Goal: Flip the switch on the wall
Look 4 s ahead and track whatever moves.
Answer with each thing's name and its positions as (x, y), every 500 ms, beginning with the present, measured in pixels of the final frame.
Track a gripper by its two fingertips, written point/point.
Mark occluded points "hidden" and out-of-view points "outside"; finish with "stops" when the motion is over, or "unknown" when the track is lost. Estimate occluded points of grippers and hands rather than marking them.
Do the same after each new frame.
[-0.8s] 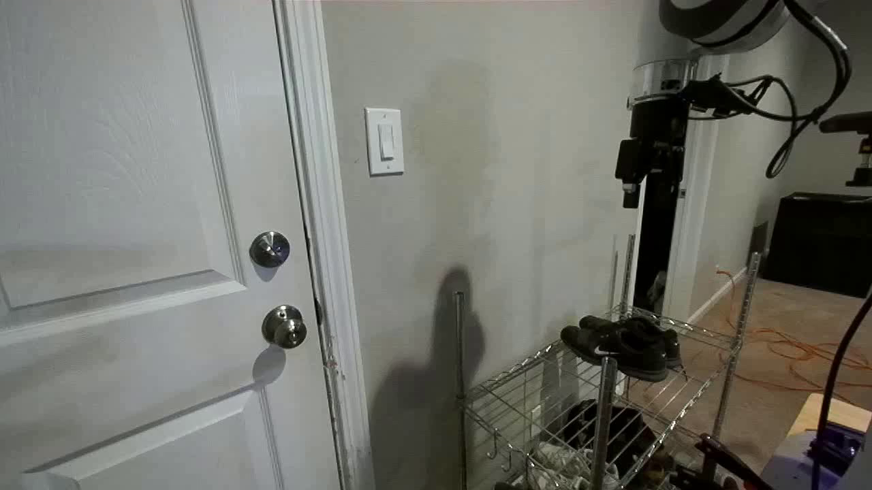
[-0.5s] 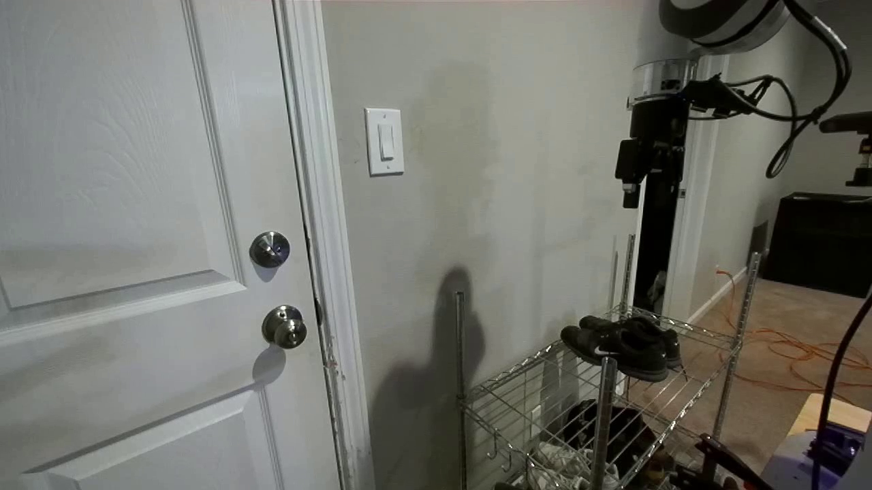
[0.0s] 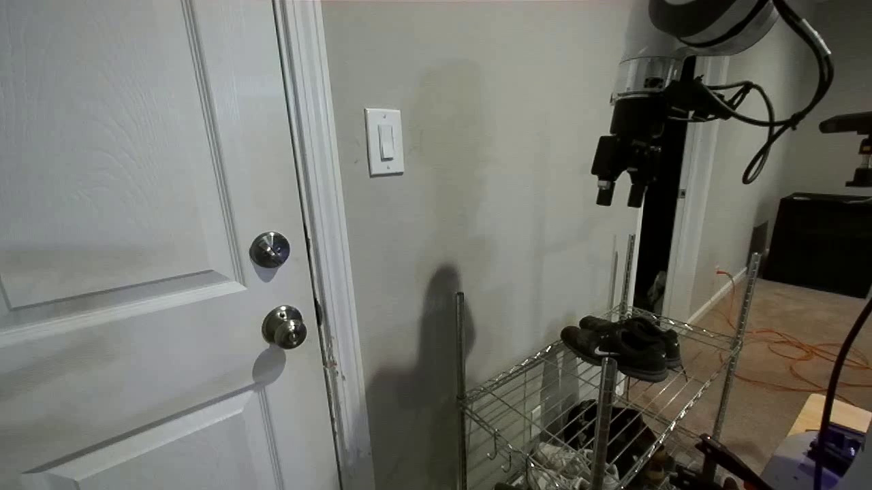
black robot gripper: (604, 204)/(635, 206) (520, 202)/(551, 204) (467, 198)/(498, 197) (461, 188)/(489, 183) (454, 178)/(480, 169) (440, 172)/(457, 166) (426, 165)/(435, 163) (411, 160)/(416, 160) (394, 157)/(399, 158)

